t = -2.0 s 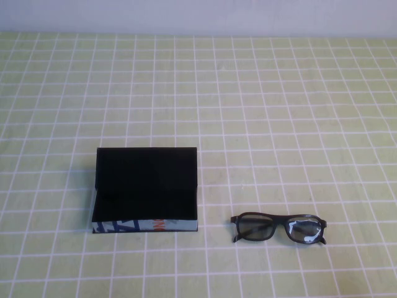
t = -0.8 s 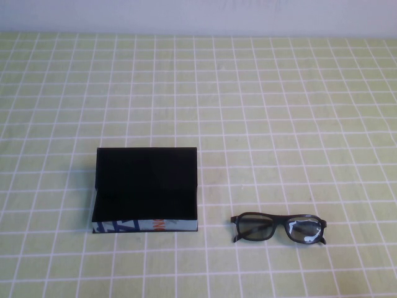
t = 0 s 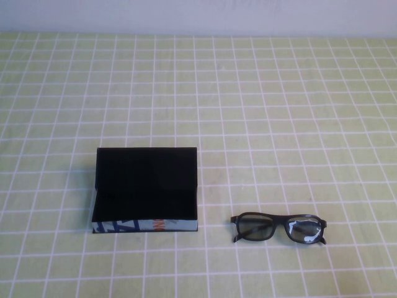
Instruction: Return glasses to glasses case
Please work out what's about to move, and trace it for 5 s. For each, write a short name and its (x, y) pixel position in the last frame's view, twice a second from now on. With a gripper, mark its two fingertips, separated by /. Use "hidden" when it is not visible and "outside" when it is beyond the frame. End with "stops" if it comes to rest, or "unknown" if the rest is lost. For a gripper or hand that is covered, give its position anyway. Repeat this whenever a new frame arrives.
black-framed glasses: (279, 228) (279, 228) (279, 228) (279, 228) (279, 228) (279, 228) (279, 228) (279, 228) (279, 228) (269, 225) (224, 214)
robot's right gripper: outside outside outside (364, 260)/(364, 260) (310, 249)/(310, 249) (288, 229)/(289, 227) (282, 231)/(280, 207) (280, 235)/(277, 213) (279, 234)/(276, 214) (280, 235)/(277, 217) (284, 235)/(283, 231)

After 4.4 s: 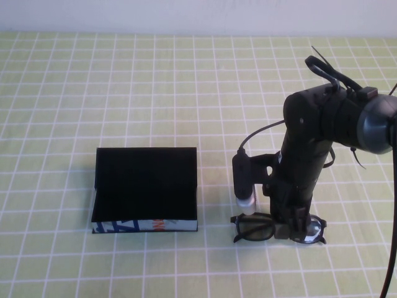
black-framed glasses: (279, 228) (233, 216) (188, 204) (150, 195) (148, 199) (149, 205) (147, 206) stops
robot's right gripper: (280, 236)/(276, 216) (282, 232)/(281, 228) (232, 201)/(232, 197) (144, 197)/(144, 193) (149, 203)/(150, 199) (150, 206)/(150, 202) (148, 208)/(148, 204) (146, 210)/(146, 206) (147, 210)/(147, 206) (146, 212)/(147, 203) (150, 190)/(151, 175)

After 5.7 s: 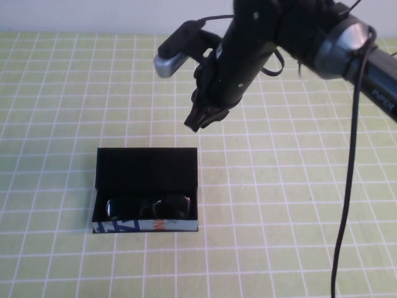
black glasses case: (146, 190) (146, 190) (146, 190) (146, 190) (146, 190) (146, 190) (146, 190) (146, 191) (145, 194) (145, 206) (145, 209)
robot's left gripper: outside outside outside (93, 255)/(93, 255) (136, 240)/(136, 240) (134, 235)/(134, 235) (134, 234)/(134, 234) (134, 234)/(134, 234) (134, 234)/(134, 234) (134, 236)/(134, 236) (118, 209)/(118, 209)
robot's right gripper: (200, 121)/(200, 121) (202, 111)/(202, 111) (195, 117)/(195, 117) (200, 116)/(200, 116) (210, 132)/(210, 132) (205, 144)/(205, 144) (194, 153)/(194, 153) (193, 149)/(193, 149) (190, 163)/(190, 163) (193, 209)/(193, 209) (190, 218)/(190, 218)

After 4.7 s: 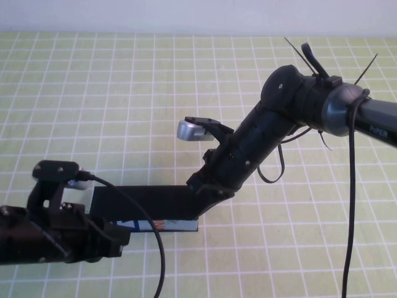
robot's left gripper: (129, 236)/(129, 236) (88, 186)/(88, 186) outside outside outside outside outside stops
robot's right gripper: (189, 214)/(189, 214) (189, 210)/(189, 210) (235, 177)/(235, 177) (325, 233)/(325, 233) (370, 257)/(370, 257) (376, 261)/(376, 261) outside outside outside stops

